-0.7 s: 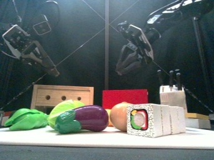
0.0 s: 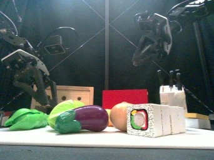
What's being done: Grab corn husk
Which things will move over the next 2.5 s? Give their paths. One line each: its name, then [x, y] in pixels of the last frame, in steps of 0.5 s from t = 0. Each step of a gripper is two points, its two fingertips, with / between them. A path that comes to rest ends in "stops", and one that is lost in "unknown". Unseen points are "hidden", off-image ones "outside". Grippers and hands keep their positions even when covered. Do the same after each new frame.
robot's left gripper: [55, 96]/[44, 93] [59, 110]/[48, 110] [60, 111]/[48, 111] [60, 109]/[50, 109] [62, 104]/[55, 104] [64, 101]/[58, 101]
robot's right gripper: [136, 54]/[139, 62] [137, 56]/[141, 64] [137, 59]/[141, 66] [138, 60]/[141, 67] [138, 60]/[141, 68] [139, 63]/[142, 70]

